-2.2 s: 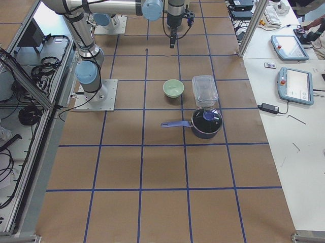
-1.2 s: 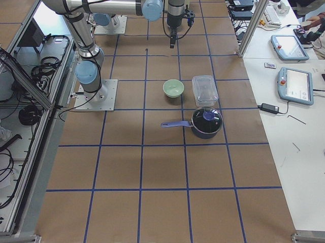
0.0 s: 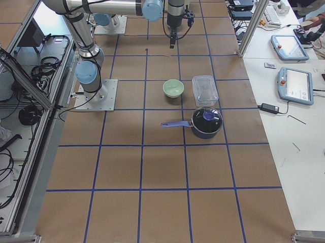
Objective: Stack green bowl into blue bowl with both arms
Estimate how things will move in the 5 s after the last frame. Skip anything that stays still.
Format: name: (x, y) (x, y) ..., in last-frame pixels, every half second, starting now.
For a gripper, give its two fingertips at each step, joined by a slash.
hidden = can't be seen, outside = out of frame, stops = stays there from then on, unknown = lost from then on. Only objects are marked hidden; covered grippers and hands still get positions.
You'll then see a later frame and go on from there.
green bowl: (173, 89) (173, 89) (173, 89) (173, 89) (173, 89) (173, 89) (173, 89) (175, 89) (179, 89) (182, 89) (183, 87)
blue bowl: hidden hidden hidden hidden hidden (179, 22) (181, 34) hidden hidden hidden hidden
left gripper: (172, 48)/(172, 46) (172, 50)/(173, 48) (173, 53)/(174, 50) (177, 67)/(177, 64) (180, 80)/(180, 77) (179, 85)/(180, 82) (179, 88)/(180, 85) (179, 87)/(180, 85) (181, 85)/(182, 83) (183, 82)/(183, 81) (184, 80)/(185, 79)
right gripper: outside outside outside outside (176, 25)/(177, 23) (177, 28)/(178, 27) (178, 38)/(179, 37) (178, 45)/(179, 44) (175, 48)/(176, 46) (175, 47)/(176, 46) (179, 37)/(180, 35)

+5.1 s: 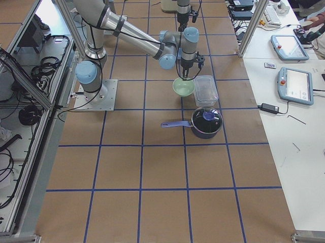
green bowl: (183, 87) (184, 70) (185, 54) (183, 49) (181, 45) (180, 47) (179, 49) stops
left gripper: (185, 80)/(185, 78) (185, 64)/(185, 63) (185, 48)/(185, 47) (183, 43)/(183, 41) (182, 39)/(182, 38) (182, 41)/(182, 39) (182, 42)/(182, 40) (183, 45)/(183, 43) (183, 49)/(184, 47) (184, 53)/(184, 50) (178, 49)/(178, 46)

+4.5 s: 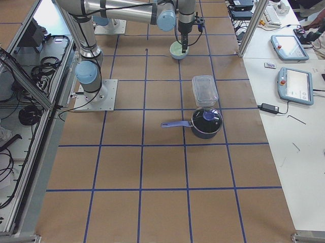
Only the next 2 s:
left gripper: (184, 53)/(184, 51) (177, 48)/(178, 46) (174, 46)/(175, 43) stops

